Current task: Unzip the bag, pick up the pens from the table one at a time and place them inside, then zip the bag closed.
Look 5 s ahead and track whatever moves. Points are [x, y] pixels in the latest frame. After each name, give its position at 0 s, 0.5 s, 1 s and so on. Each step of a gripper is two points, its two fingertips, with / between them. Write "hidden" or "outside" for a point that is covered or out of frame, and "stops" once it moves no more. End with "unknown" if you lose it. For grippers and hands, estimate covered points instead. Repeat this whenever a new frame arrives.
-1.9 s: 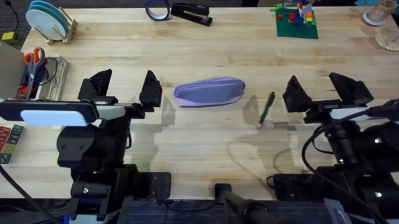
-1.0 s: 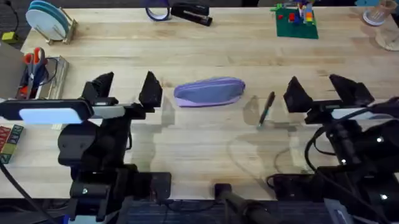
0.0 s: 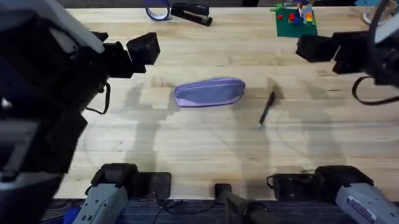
robot's left gripper: [107, 33]/[145, 33] [112, 22]/[152, 29] [146, 38]/[177, 59] [162, 60]/[187, 87] [158, 63]/[183, 90] [152, 60]/[178, 89] [158, 65]/[176, 98] [168, 72]/[178, 103] [174, 71]/[181, 98] [179, 73]/[185, 98] [183, 73]/[188, 97]
robot's right gripper: [303, 38]/[340, 37] [305, 23]/[342, 23] [303, 27]/[339, 27] [302, 29]/[338, 29] [302, 29]/[338, 29] [301, 32]/[337, 31] [301, 34]/[336, 34] stops

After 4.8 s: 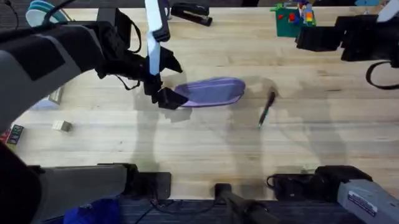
robot's left gripper: [182, 72]/[188, 97] [183, 74]/[189, 98] [186, 83]/[187, 88] stops
robot's right gripper: [300, 36]/[335, 36] [300, 36]/[335, 36] [300, 36]/[335, 36] [299, 42]/[334, 39] [283, 79]/[309, 59] [286, 82]/[311, 62] [287, 82]/[312, 62] [280, 80]/[300, 55] [279, 80]/[298, 55] [279, 80]/[298, 55] [274, 83]/[291, 58]

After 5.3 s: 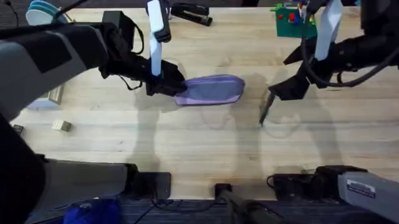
robot's right gripper: [269, 86]/[284, 62] [262, 88]/[272, 66] [248, 92]/[255, 69] [241, 95]/[247, 73] [238, 94]/[243, 75] [239, 89]/[241, 79] [239, 84]/[239, 84] [240, 84]/[240, 84] [251, 71]/[251, 71] [255, 68]/[255, 68] [249, 68]/[249, 68]

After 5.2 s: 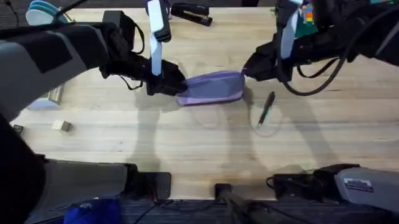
robot's left gripper: [187, 85]/[187, 85] [187, 85]/[187, 85] [187, 85]/[187, 85] [186, 85]/[186, 85] [186, 85]/[186, 85] [186, 85]/[186, 85] [186, 85]/[186, 85] [185, 78]/[188, 92] [183, 73]/[189, 97] [178, 72]/[183, 96] [167, 51]/[174, 78]
robot's right gripper: [243, 69]/[243, 69] [226, 70]/[226, 70] [205, 71]/[205, 71] [189, 71]/[189, 71] [181, 77]/[181, 77] [186, 85]/[188, 56] [211, 66]/[221, 34] [216, 63]/[228, 30] stops

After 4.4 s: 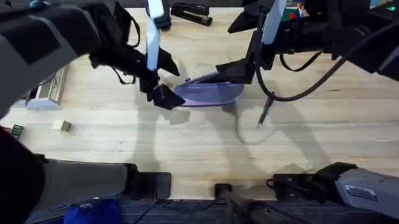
robot's left gripper: [179, 75]/[185, 99] [170, 52]/[176, 79] [165, 52]/[171, 79] stops
robot's right gripper: [217, 65]/[228, 32] [217, 65]/[228, 32] [217, 62]/[227, 34] [221, 50]/[221, 50] [221, 48]/[221, 48] [232, 31]/[232, 31] [234, 56]/[234, 56] [230, 70]/[230, 70] [232, 69]/[232, 69] [220, 50]/[220, 50] [215, 61]/[215, 61]

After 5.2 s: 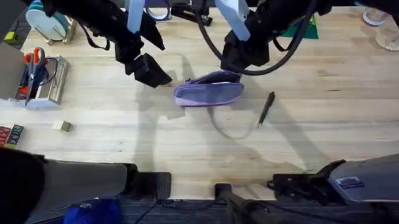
robot's right gripper: [221, 65]/[221, 65] [224, 63]/[224, 63] [224, 64]/[224, 64] [221, 69]/[221, 69] [219, 79]/[219, 79] [218, 85]/[218, 85] [219, 95]/[218, 76] [219, 98]/[218, 74] [219, 99]/[218, 74] [222, 97]/[224, 73] [228, 81]/[238, 50]

